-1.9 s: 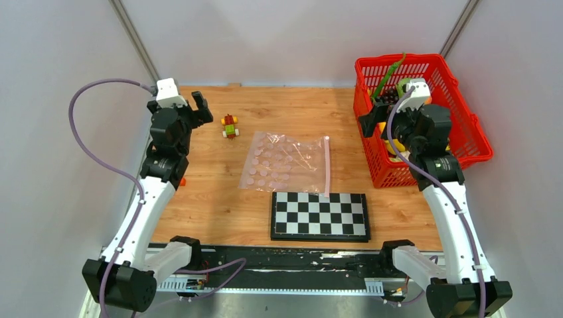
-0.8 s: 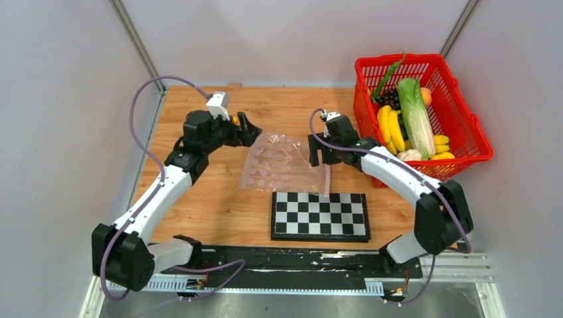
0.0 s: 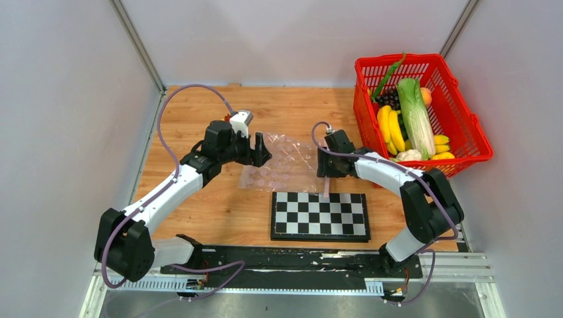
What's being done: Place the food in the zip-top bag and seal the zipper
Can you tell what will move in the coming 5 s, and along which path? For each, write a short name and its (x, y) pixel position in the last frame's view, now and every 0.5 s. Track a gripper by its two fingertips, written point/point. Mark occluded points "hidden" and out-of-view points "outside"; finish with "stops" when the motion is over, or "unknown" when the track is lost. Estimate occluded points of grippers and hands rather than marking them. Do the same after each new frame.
clear zip-top bag: (287, 163) (283, 162) (280, 162) (281, 161) (281, 157) (277, 155) (273, 156) (273, 156) (272, 159) (271, 162) (271, 164)
robot's left gripper: (253, 150)/(271, 155) (254, 151)/(271, 156) (254, 155)/(271, 159) (253, 172)/(267, 174) (261, 161)/(274, 162) (285, 131)/(298, 134) (290, 143)/(304, 146) (292, 147)/(308, 152) (298, 150)/(299, 150) (294, 149)/(294, 149) (293, 149)/(293, 149)
robot's right gripper: (318, 174)/(329, 174) (316, 171)/(323, 171) (313, 170)/(320, 171) (310, 172)/(314, 173) (307, 161)/(308, 161) (300, 169)/(300, 168) (299, 168)/(299, 167) (295, 167)/(296, 166) (295, 167)/(296, 166) (293, 162)/(307, 151) (299, 156)/(312, 155)

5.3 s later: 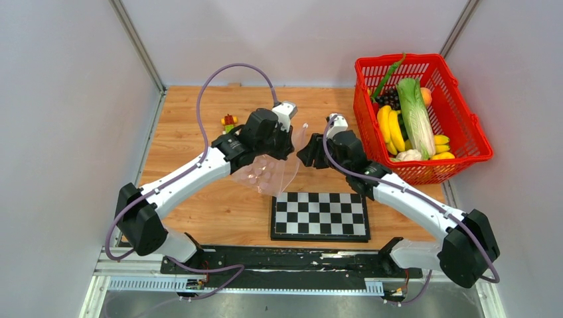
clear zip-top bag: (272, 164) (272, 164) (276, 162) (279, 160) stops
robot's left gripper: (294, 149)/(294, 149) (285, 148)/(289, 150) (281, 157)/(292, 163) (282, 159)/(282, 159) (268, 150)/(268, 150) (272, 151)/(272, 151) (270, 150)/(270, 150) (275, 153)/(275, 153) (279, 156)/(279, 156) stops
robot's right gripper: (298, 154)/(308, 153) (299, 152)/(299, 152) (300, 150)/(301, 150) (298, 150)/(299, 151) (309, 154)/(310, 154) (300, 156)/(305, 156) (296, 142)/(320, 138) (364, 95)/(393, 98) (399, 96)/(426, 100) (401, 95)/(426, 95) (405, 95)/(417, 94)

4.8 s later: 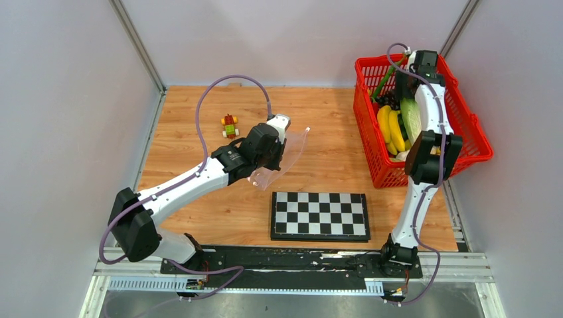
green lettuce head: (415, 119) (418, 120) (405, 94) (395, 88) (345, 103) (321, 121) (322, 121) (322, 118) (325, 126) (324, 130) (317, 128)
robot's right gripper: (401, 97)/(419, 96) (408, 87)/(420, 86) (397, 74)/(410, 70) (389, 76)/(403, 69) (343, 97)/(351, 84) (321, 117)/(327, 104) (332, 116)/(339, 104) (326, 113)/(333, 102) (331, 126)/(337, 115) (328, 129)/(335, 119) (320, 119)/(327, 109)

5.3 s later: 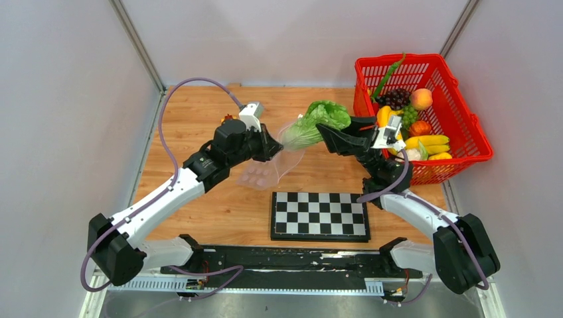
clear zip-top bag: (274, 156) (285, 151) (296, 145) (301, 142) (298, 141) (293, 146) (288, 157) (288, 159) (288, 159) (284, 155) (271, 148)
green lettuce head: (315, 126) (308, 139) (302, 152) (296, 157) (290, 154) (288, 158) (287, 170) (284, 170) (284, 170) (281, 168) (269, 164)
robot's left gripper: (283, 146)/(283, 146) (283, 137)/(283, 137) (288, 137)/(288, 137) (289, 136)/(289, 136) (288, 135)/(288, 135) (288, 134)/(288, 134) (285, 137)/(285, 137) (284, 140)/(284, 140) (284, 139)/(284, 139) (283, 142)/(283, 142) (251, 143)/(272, 148)
robot's right gripper: (318, 122)/(324, 111) (305, 149)/(308, 135) (294, 163)/(297, 147) (292, 163)/(294, 147) (285, 160)/(287, 145) (284, 169)/(285, 140) (288, 168)/(291, 142) (312, 133)/(328, 131) (299, 154)/(314, 153) (303, 147)/(304, 147) (272, 128)/(273, 128)

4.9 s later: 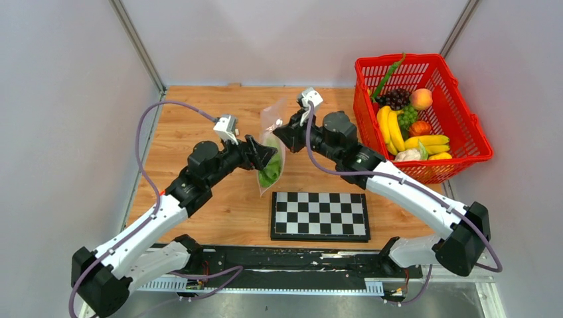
clear zip-top bag: (272, 148) (268, 148) (268, 146) (265, 144) (264, 144) (267, 145) (276, 146) (279, 146) (284, 144) (288, 141) (290, 141)
green lettuce head: (271, 164) (265, 163) (262, 159) (258, 155) (256, 153) (261, 156) (275, 162) (276, 162) (281, 160) (283, 157) (283, 155)
robot's left gripper: (258, 145)/(276, 148) (229, 132)/(255, 141) (225, 125)/(249, 143) (218, 121)/(240, 139) (217, 122)/(238, 141) (224, 127)/(251, 139) (252, 138)/(273, 149) (273, 144)/(273, 144) (280, 141)/(280, 141) (286, 132)/(286, 132) (287, 131)/(287, 131)
robot's right gripper: (275, 131)/(275, 130) (276, 128)/(277, 128) (280, 129)/(281, 129) (279, 131)/(280, 131) (279, 133)/(280, 132) (281, 131)/(282, 131) (284, 130)/(285, 129) (287, 131)/(288, 130) (294, 123)/(296, 123) (304, 136)/(320, 132) (352, 114)/(374, 113)

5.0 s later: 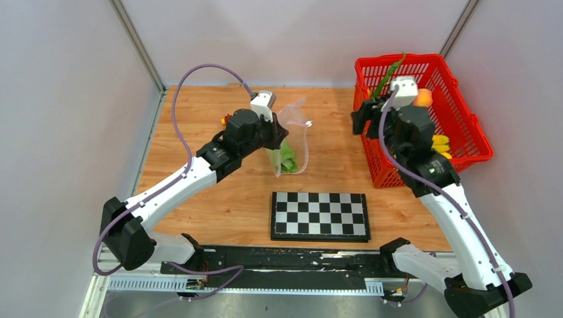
robot's left gripper: (287, 131)/(287, 131) (288, 139)/(288, 139) (290, 141)/(290, 141) (289, 142)/(289, 142) stops
robot's right gripper: (354, 113)/(376, 112) (398, 112)/(417, 120) (392, 125)/(405, 129) (396, 132)/(416, 138) (431, 115)/(457, 126) (411, 78)/(429, 86) (393, 52)/(404, 55) (390, 55)/(404, 58) (412, 48)/(424, 52) (402, 60)/(411, 64) (404, 58)/(407, 59)

